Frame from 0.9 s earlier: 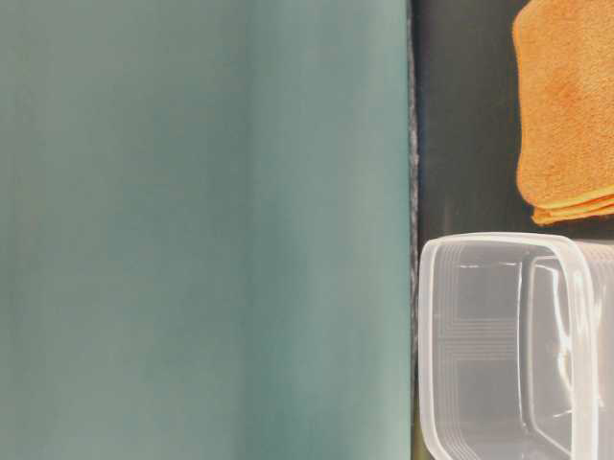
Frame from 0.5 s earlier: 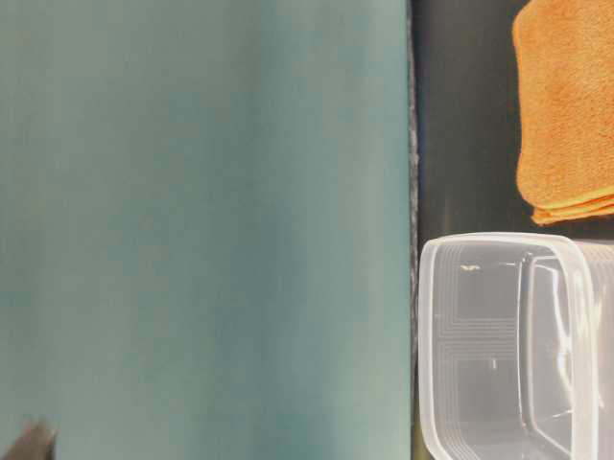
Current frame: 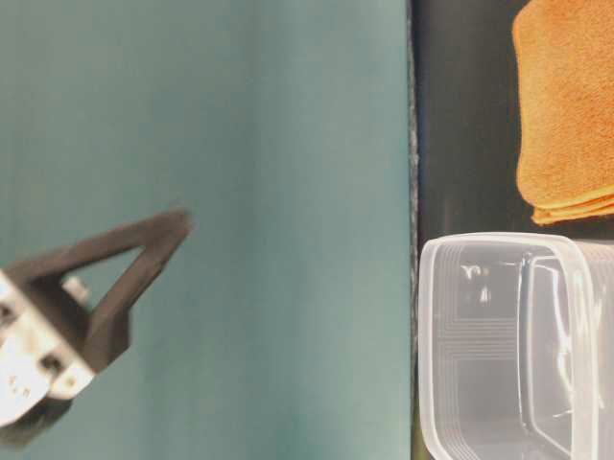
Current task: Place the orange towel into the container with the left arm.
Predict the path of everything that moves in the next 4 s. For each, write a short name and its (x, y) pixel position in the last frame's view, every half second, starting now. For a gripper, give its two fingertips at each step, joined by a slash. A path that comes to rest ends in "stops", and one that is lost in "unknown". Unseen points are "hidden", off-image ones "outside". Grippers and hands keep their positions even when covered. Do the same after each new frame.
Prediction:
orange towel: (572, 103) (572, 103) (574, 102) (586, 94) (528, 170) (420, 305) (402, 367) (437, 368) (562, 360)
black robot gripper: (191, 224)/(184, 210) (408, 103)/(400, 84) (561, 70)/(555, 55) (612, 62)/(612, 56) (534, 157)/(531, 153) (401, 321)/(393, 313) (371, 394)/(362, 384) (384, 398)/(370, 380) (413, 402)/(370, 356)

